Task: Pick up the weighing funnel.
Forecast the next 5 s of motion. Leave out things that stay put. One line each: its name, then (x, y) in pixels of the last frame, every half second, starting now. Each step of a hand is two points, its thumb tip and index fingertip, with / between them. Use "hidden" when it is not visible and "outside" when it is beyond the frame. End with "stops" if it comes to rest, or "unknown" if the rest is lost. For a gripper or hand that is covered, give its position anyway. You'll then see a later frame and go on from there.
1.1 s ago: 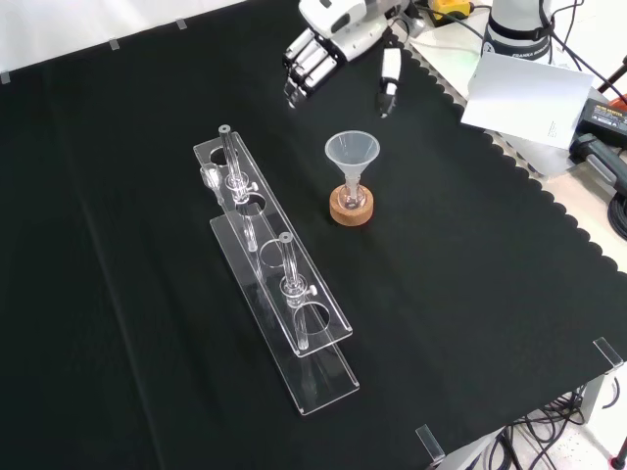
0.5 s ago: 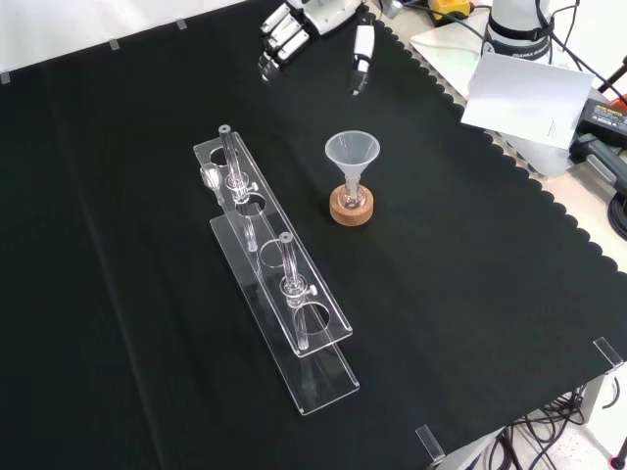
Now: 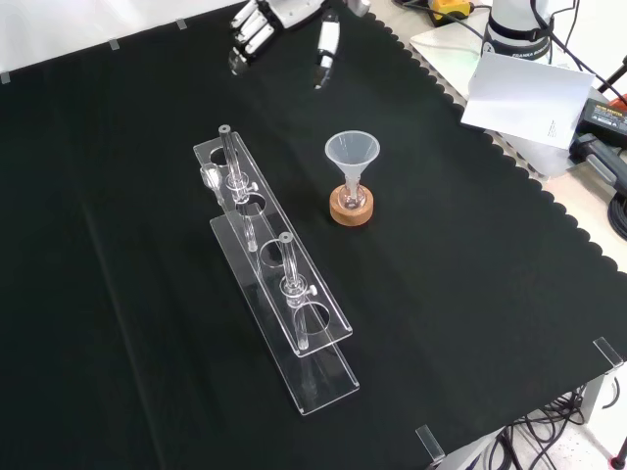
white five-fingered robot hand: (317, 88)/(235, 73) (287, 102)/(208, 90) (266, 122)/(191, 115) (255, 138)/(185, 134) (251, 150)/(185, 148) (248, 159)/(182, 161) (247, 165)/(183, 171) (244, 167)/(182, 175) (243, 167)/(183, 176) (243, 169)/(189, 180) (243, 171)/(191, 182)

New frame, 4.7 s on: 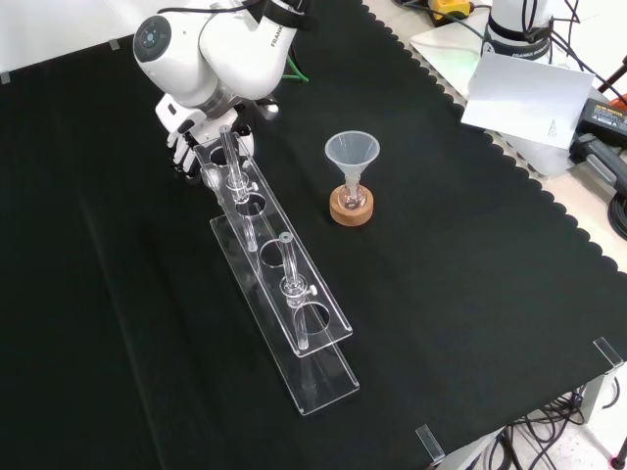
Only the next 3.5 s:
clear glass weighing funnel: (213, 181) (213, 181) (213, 181) (214, 181) (215, 181) (217, 181) (218, 173) (215, 148)
white five-fingered robot hand: (243, 170)/(191, 181) (242, 171)/(192, 182) (242, 171)/(193, 182) (241, 171)/(195, 182) (240, 172)/(196, 183) (240, 173)/(200, 184) (239, 165)/(201, 174) (237, 144)/(197, 145)

